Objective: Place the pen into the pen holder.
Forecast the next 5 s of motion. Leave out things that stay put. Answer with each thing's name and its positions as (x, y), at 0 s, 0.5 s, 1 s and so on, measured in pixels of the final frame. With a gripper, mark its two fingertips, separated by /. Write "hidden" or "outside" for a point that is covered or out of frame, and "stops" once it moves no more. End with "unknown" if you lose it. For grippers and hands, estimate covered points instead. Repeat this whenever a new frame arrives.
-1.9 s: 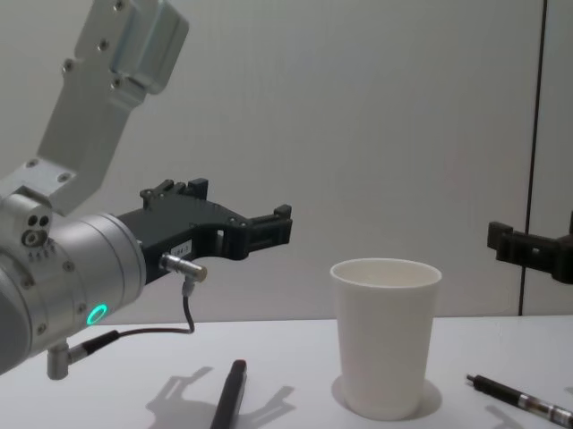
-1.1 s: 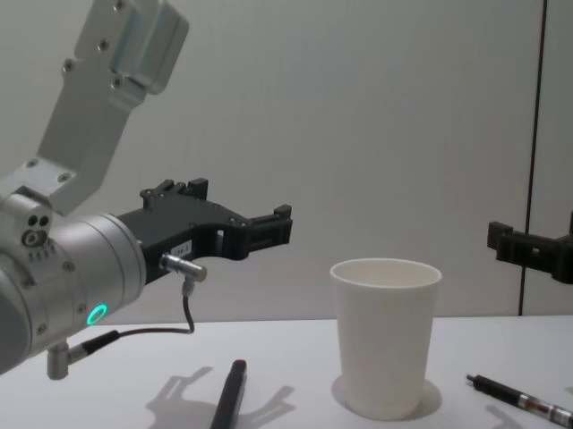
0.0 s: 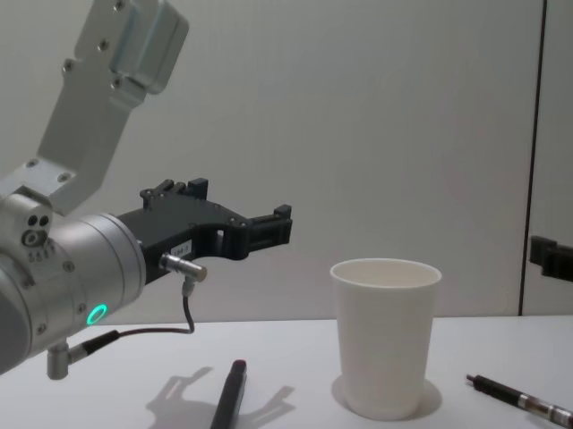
right gripper: (538, 250)/(571, 238) (541, 289)/(571, 274) (539, 327)/(571, 311) (524, 365)/(571, 345) (516, 390)/(571, 369) (513, 407)/(571, 384) (509, 414)/(571, 390) (508, 413)/(570, 390) (511, 412)/(566, 391) (516, 409)/(565, 391) (521, 406)/(562, 391)

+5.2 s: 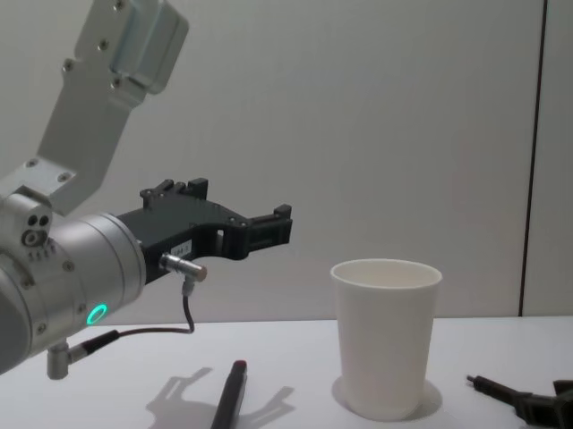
black click pen with clear barrel: (530, 404) (541, 404) (541, 397) (527, 346) (518, 258) (506, 184) (493, 121) (453, 122) (407, 152) (381, 178) (375, 194)
right gripper: (522, 405)/(561, 391) (533, 403)/(552, 395) (530, 394)/(548, 387) (517, 344)/(534, 337) (506, 252)/(524, 246) (492, 174)/(512, 169) (477, 106)/(497, 100) (436, 108)/(456, 102) (392, 139)/(410, 132) (366, 167)/(382, 160) (360, 183)/(376, 176)

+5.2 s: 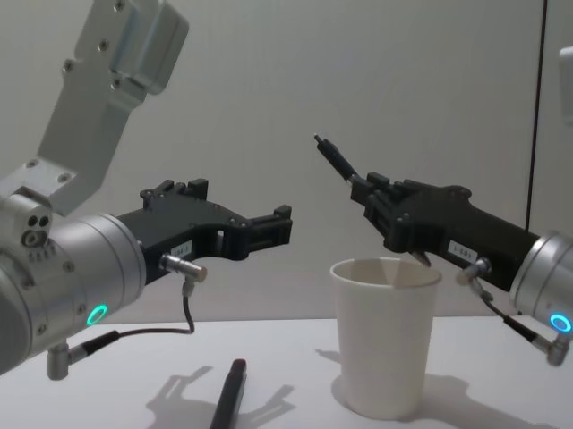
black click pen with clear barrel: (372, 200) (362, 254) (354, 298) stops
left gripper: (201, 189)/(285, 218) (201, 189)/(285, 218) (201, 189)/(285, 218) (201, 189)/(285, 218) (201, 189)/(285, 218) (201, 189)/(285, 218) (201, 189)/(285, 218) (200, 190)/(285, 218) (192, 197)/(279, 223) (188, 221)/(277, 246) (196, 264)/(288, 291)
right gripper: (357, 189)/(373, 182) (344, 196)/(381, 181) (332, 200)/(389, 178) (369, 181)/(433, 164) (407, 181)/(475, 170) (446, 206)/(519, 194) (482, 227)/(558, 215) (496, 235)/(571, 222) stops

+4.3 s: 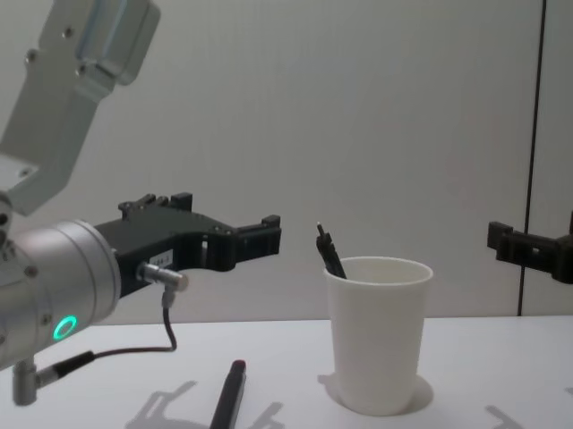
left gripper: (184, 204)/(273, 228) (192, 246)/(284, 273) (200, 290)/(294, 319) (209, 340)/(304, 366) (201, 364)/(296, 387) (192, 387)/(288, 407) (183, 402)/(278, 419) (182, 409)/(271, 425) (187, 410)/(266, 426) (201, 413)/(255, 425) (209, 415)/(251, 425)

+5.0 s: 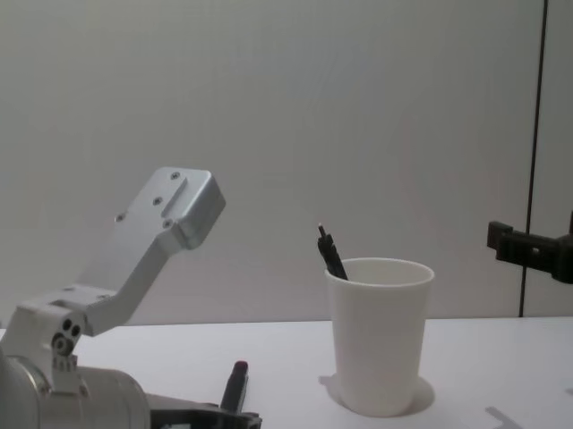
black marker with red end: (229, 408) (234, 411) (237, 413) (232, 404) (209, 360) (171, 283) (155, 206) (197, 152) (273, 155) (347, 174) (391, 181)
left gripper: (209, 415)/(251, 425) (213, 416)/(243, 424) (215, 416)/(238, 424) (211, 406)/(234, 414) (189, 361)/(213, 369) (150, 285)/(175, 292) (133, 208)/(160, 216) (174, 153)/(201, 164) (251, 153)/(276, 165) (321, 173)/(347, 186) (360, 184)/(386, 198)

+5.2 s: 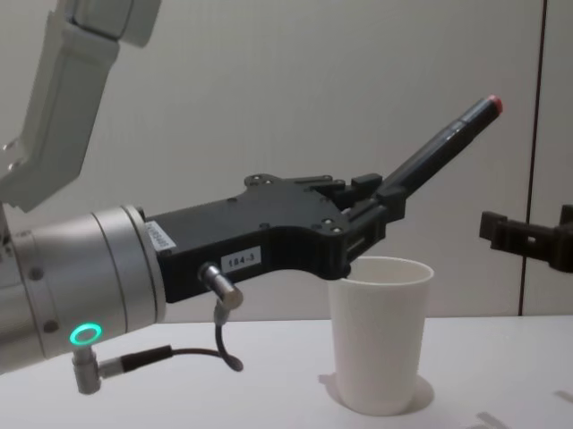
black marker with red end: (403, 182) (411, 182) stops
right gripper: (489, 225)/(568, 217) (500, 211)/(565, 223) (512, 192)/(560, 230) (524, 143)/(547, 218) (506, 108)/(521, 199) (482, 78)/(493, 179) (454, 68)/(469, 169) (442, 77)/(462, 174) (435, 84)/(458, 176) (431, 96)/(453, 167) (435, 114)/(452, 154)

